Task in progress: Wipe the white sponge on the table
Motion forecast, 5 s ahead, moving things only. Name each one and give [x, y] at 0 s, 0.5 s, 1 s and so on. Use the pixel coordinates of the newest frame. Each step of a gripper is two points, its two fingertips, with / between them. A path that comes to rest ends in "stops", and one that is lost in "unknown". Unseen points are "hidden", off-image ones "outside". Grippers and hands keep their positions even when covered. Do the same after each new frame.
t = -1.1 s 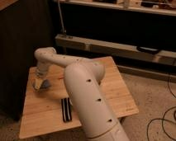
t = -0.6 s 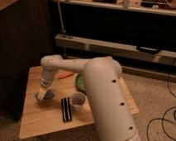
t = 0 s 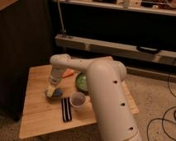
gray sponge: [54, 93] [58, 84] [47, 82] [43, 89] [51, 90] [59, 91] [58, 88] [54, 83] [49, 80] [42, 86] [44, 93]
robot's right gripper: [52, 90]/[53, 87] [53, 82]/[54, 79] [42, 82]/[43, 79] [39, 90]/[40, 86] [45, 94]/[47, 91] [56, 91]/[57, 88] [60, 85]/[62, 82] [53, 78]/[55, 74] [43, 81]/[44, 77] [36, 88]/[37, 84] [39, 95]/[40, 91]

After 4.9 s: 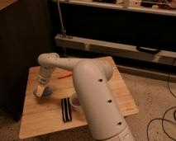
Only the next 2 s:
gray sponge: [43, 92] [48, 94] [51, 89] [53, 85] [56, 80]
robot's right gripper: [38, 94]/[39, 90] [45, 94]/[46, 91] [57, 93]/[58, 90] [57, 84]/[59, 81] [47, 80]/[49, 77]

